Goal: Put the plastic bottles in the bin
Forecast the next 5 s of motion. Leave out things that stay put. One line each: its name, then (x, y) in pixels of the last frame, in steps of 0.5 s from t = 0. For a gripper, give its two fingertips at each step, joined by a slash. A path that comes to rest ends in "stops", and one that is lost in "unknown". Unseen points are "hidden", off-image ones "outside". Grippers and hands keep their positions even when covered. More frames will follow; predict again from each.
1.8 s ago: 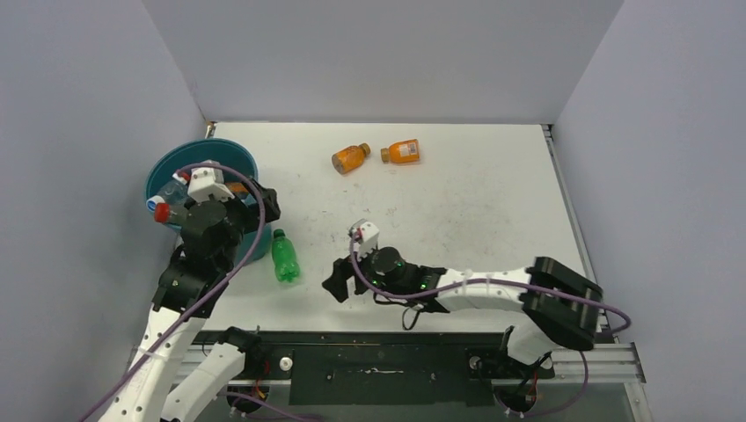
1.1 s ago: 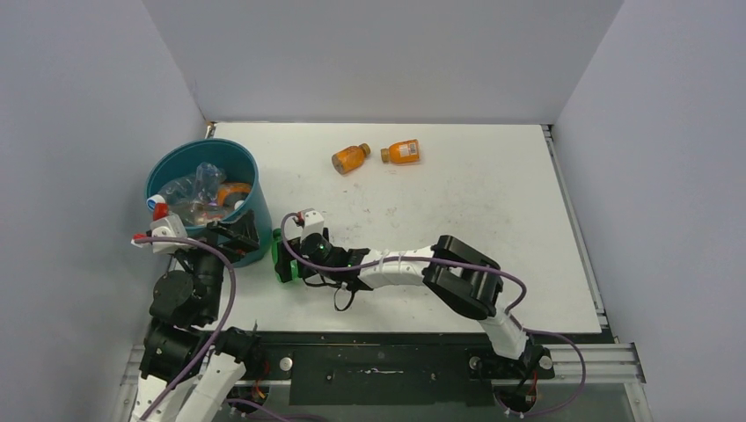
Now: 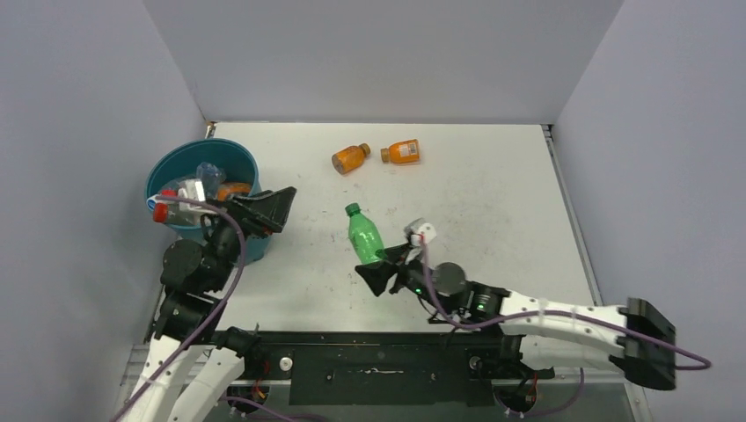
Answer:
green plastic bottle: (365, 237) (413, 241) (407, 244) (401, 246) (309, 186) (242, 161) (241, 177) (238, 179) stops
robot's left gripper: (273, 190)/(294, 186) (343, 186)/(353, 196) (377, 195)/(390, 210) (399, 211)/(402, 214) (299, 139)/(311, 144) (196, 141)/(211, 137) (205, 160)/(240, 153) (164, 160)/(209, 146) (289, 186)/(319, 191) (306, 206)/(331, 214) (312, 213)/(335, 219)
robot's right gripper: (358, 265)/(375, 252) (401, 270)/(414, 252) (391, 276)/(404, 256) (392, 276)/(405, 256) (393, 269)/(416, 246) (395, 269)/(420, 248) (395, 269)/(419, 248) (386, 268)/(412, 249) (406, 214)/(435, 218) (410, 170)/(430, 186) (401, 142)/(412, 164)

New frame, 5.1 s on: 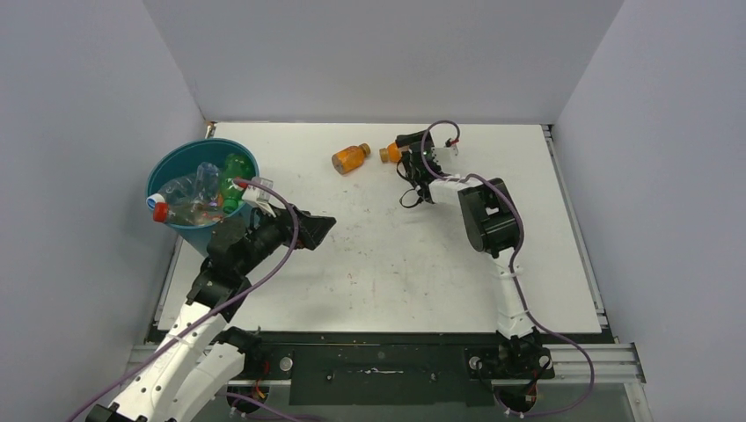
orange bottle with white label: (400, 152) (399, 153) (406, 174) (409, 204) (398, 223) (394, 230) (395, 233) (381, 254) (375, 270) (374, 275) (379, 272)
robot's left gripper: (310, 212)/(334, 218) (307, 211)/(331, 217) (305, 210)/(329, 216) (335, 231)/(353, 237) (370, 252)/(386, 265) (381, 244)/(393, 257) (389, 254)/(393, 262) (363, 264)/(368, 277) (351, 269)/(352, 286) (350, 269)/(350, 286) (356, 266)/(356, 283)
robot's right gripper: (399, 138)/(408, 161) (399, 145)/(403, 157) (412, 171)/(420, 183) (406, 204)/(415, 207) (401, 224)/(406, 221) (402, 231)/(402, 226) (399, 238)/(402, 229) (397, 226)/(413, 210) (379, 256)/(393, 242) (371, 292)/(383, 273) (379, 288)/(387, 274)

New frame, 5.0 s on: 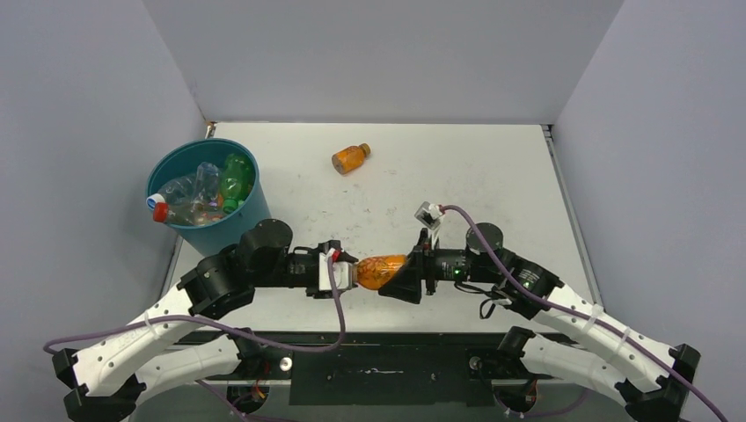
orange bottle with white label: (380, 272) (399, 259) (418, 247) (426, 237) (424, 237) (423, 241) (279, 188) hidden (204, 170) (203, 162) (206, 151)
robot's left gripper: (357, 263)/(357, 284) (349, 233)/(366, 274) (379, 213)/(379, 234) (397, 208)/(398, 228) (407, 217)/(410, 228) (407, 216)/(410, 225) (277, 151)/(292, 159) (160, 147)/(183, 141) (161, 128)/(180, 121) (172, 153)/(187, 143) (175, 140)/(190, 131)
robot's right gripper: (381, 288)/(388, 273) (412, 264)/(418, 245) (419, 260)/(423, 241) (414, 257)/(417, 238) (412, 256)/(415, 237) (410, 260)/(413, 242) (415, 257)/(426, 233) (405, 256)/(420, 237) (401, 257)/(415, 238) stops

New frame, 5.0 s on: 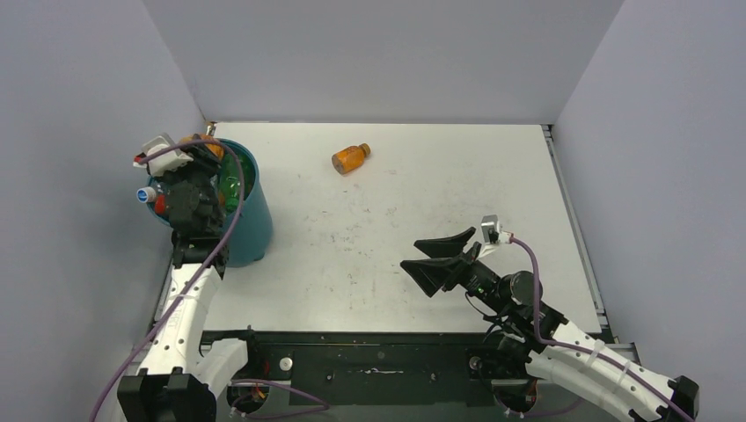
orange bottle with white label: (206, 150) (210, 148) (200, 174) (200, 178) (203, 177) hidden (192, 176) stops
small orange bottle: (350, 159) (350, 159) (350, 159) (350, 159) (350, 159) (350, 159) (350, 159) (350, 159) (349, 159) (352, 166) (365, 185)
robot's left gripper: (178, 143)/(193, 134) (170, 159)/(200, 141) (153, 142)/(193, 119) (175, 150)/(199, 135) (186, 168)/(197, 157) (216, 145)/(251, 132) (294, 199)/(329, 203) (307, 213)/(338, 225) stops
robot's right gripper: (401, 261)/(414, 242) (406, 262)/(417, 242) (405, 264)/(417, 244) (401, 263)/(414, 244) (400, 263)/(414, 244) (381, 242)/(400, 229) (368, 179)/(395, 185) (368, 147)/(385, 162) (355, 139)/(370, 154) (359, 151)/(364, 157) (376, 173)/(381, 179)

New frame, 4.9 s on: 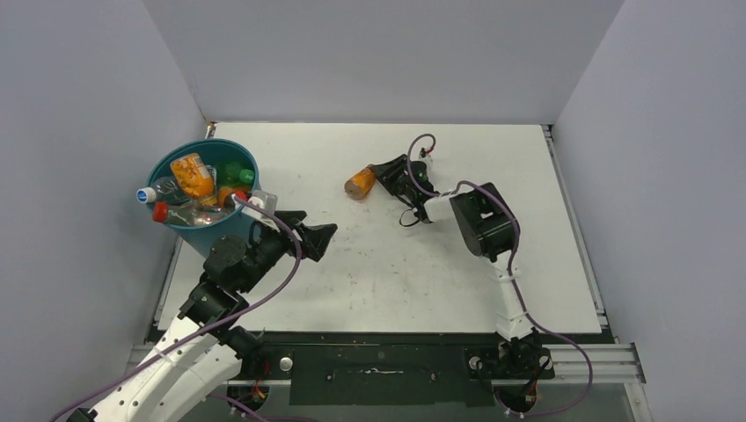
small orange bottle: (361, 182) (388, 207) (389, 210) (394, 212) (392, 213) (400, 215) (401, 231) (395, 241) (362, 228) (228, 166) hidden
robot's left gripper: (306, 212)/(335, 224) (310, 213)/(338, 225) (315, 217)/(342, 228) (316, 217)/(343, 228) (315, 218)/(342, 228) (338, 218)/(352, 230) (370, 215)/(380, 237) (386, 216)/(400, 232) (363, 204)/(373, 212) (196, 150)/(217, 147) (209, 164)/(227, 164)
robot's right gripper: (373, 168)/(378, 175) (390, 204)/(400, 209) (381, 199)/(408, 204) (381, 214)/(410, 216) (388, 218)/(408, 219) (390, 236)/(408, 221) (398, 259)/(412, 240) (390, 267)/(403, 247) (388, 267)/(408, 240) (393, 257)/(416, 235) (391, 257)/(414, 236)

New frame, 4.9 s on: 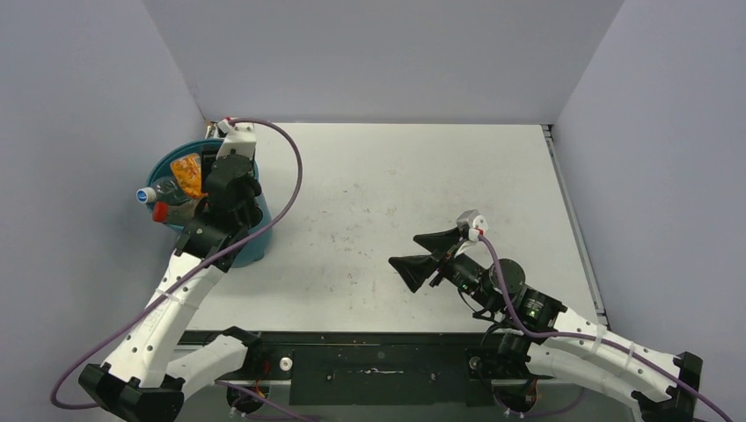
clear bottle with red cap: (189, 215) (186, 215) (184, 216) (183, 217) (183, 217) hidden hidden hidden hidden (177, 217) (168, 218)
robot's left gripper: (209, 163)/(227, 162) (213, 162)/(230, 161) (201, 169)/(227, 167) (194, 174)/(239, 172) (197, 174)/(243, 172) (177, 181)/(227, 174) (162, 218)/(204, 191) (189, 213)/(229, 193) (212, 182)/(254, 173) (223, 176)/(246, 174) (204, 181)/(244, 175)
robot's right gripper: (390, 258)/(413, 236) (393, 257)/(416, 237) (394, 257)/(417, 237) (392, 257)/(416, 237) (391, 257)/(415, 238) (392, 257)/(415, 237) (387, 258)/(410, 237) (346, 240)/(371, 224) stops

